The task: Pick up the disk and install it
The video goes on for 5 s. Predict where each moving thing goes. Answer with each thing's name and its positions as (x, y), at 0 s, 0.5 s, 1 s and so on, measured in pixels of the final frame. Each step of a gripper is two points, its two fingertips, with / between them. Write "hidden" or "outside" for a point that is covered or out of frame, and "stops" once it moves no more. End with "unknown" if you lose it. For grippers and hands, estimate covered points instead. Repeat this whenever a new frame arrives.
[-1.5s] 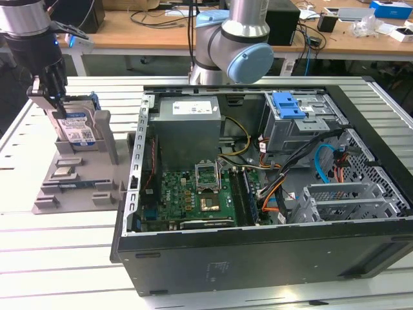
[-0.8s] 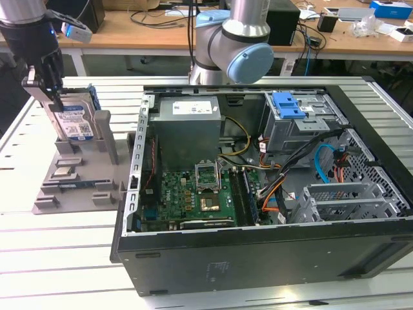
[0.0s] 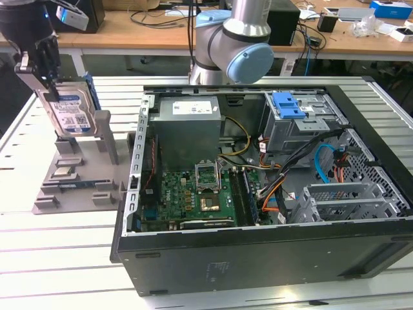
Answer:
hard disk in blue caddy: (69, 107) (67, 100) (64, 93) (62, 87) (59, 80) (56, 70) (52, 59) (48, 47) (44, 35) (42, 29) (43, 28)
black two-finger gripper: (52, 101)/(55, 94) (49, 93)/(52, 86) (46, 86)/(48, 79) (42, 78)/(45, 71) (39, 71)/(42, 64) (34, 60)/(37, 53) (28, 47)/(32, 40) (22, 33)/(26, 27) (16, 19)/(21, 13) (13, 12)/(18, 5) (15, 11)/(19, 5)

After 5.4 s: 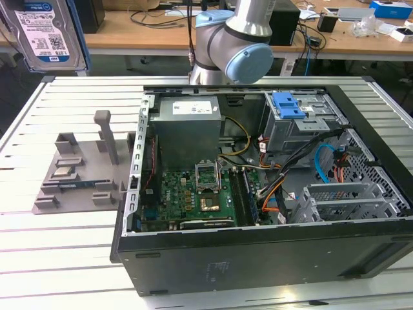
hard disk in blue caddy: (45, 28) (61, 29) (78, 29) (95, 29) (112, 29) (129, 29) (145, 30) (157, 30) (169, 30) (180, 31) (186, 32)
black two-finger gripper: (16, 11)/(21, 5) (35, 11)/(39, 5) (54, 11)/(58, 5) (72, 11)/(76, 5) (91, 12)/(95, 5) (110, 12)/(113, 5) (128, 12)/(130, 6) (141, 12)/(143, 6) (154, 13)/(156, 6) (166, 14)/(167, 7) (172, 15)/(173, 9)

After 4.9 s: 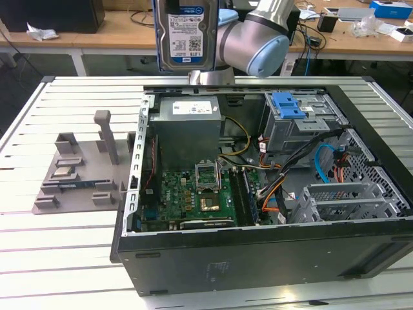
hard disk in blue caddy: (186, 31) (187, 35) (188, 39) (189, 44) (190, 48) (192, 54) (193, 60) (194, 67) (194, 75) (195, 82) (195, 89)
black two-finger gripper: (172, 14)/(173, 8) (173, 19)/(173, 12) (173, 23)/(174, 16) (174, 27)/(174, 20) (174, 32)/(175, 24) (175, 39)/(176, 31) (175, 46)/(176, 37) (175, 53)/(176, 44) (175, 62)/(176, 52) (175, 69)/(176, 59) (175, 77)/(176, 67)

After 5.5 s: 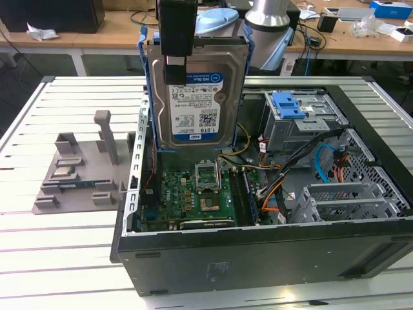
hard disk in blue caddy: (196, 96) (197, 106) (205, 115) (222, 121) (248, 121) (285, 121) (320, 122) (336, 122) (352, 123) (368, 124) (385, 125)
black two-finger gripper: (176, 85)/(176, 74) (176, 96)/(176, 84) (183, 106)/(183, 94) (201, 114)/(201, 101) (230, 114)/(228, 101) (272, 114)/(269, 101) (312, 114)/(307, 101) (331, 116)/(325, 103) (350, 118)/(343, 105) (368, 120)/(361, 108) (387, 122)/(379, 110)

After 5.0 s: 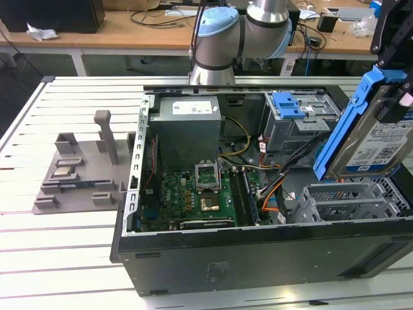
hard disk in blue caddy: (385, 125) (380, 133) (376, 141) (372, 149) (367, 155) (363, 161) (359, 167) (355, 172) (352, 177) (347, 183) (337, 200)
black two-finger gripper: (387, 122)/(379, 110) (384, 131)/(376, 119) (380, 139)/(373, 127) (377, 147)/(370, 136) (372, 154)/(366, 143) (368, 160)/(362, 150) (363, 167)/(357, 156) (359, 174)/(353, 163) (355, 178)/(349, 167) (353, 181)/(346, 169) (352, 181)/(342, 167)

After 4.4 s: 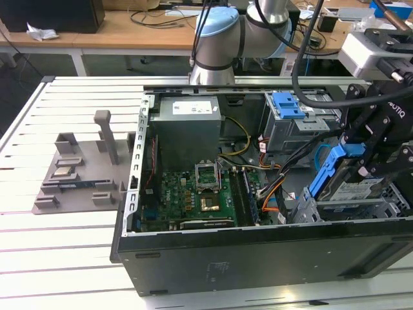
hard disk in blue caddy: (349, 180) (339, 197) (332, 207) stops
black two-finger gripper: (353, 181)/(347, 170) (352, 181)/(343, 167) (350, 179)/(342, 167) (348, 175)/(343, 169) (350, 175)/(345, 169) (360, 172)/(355, 166) (366, 168)/(361, 163) (363, 164)/(358, 159) (361, 160)/(356, 155) (359, 156)/(354, 151) (357, 153)/(352, 148)

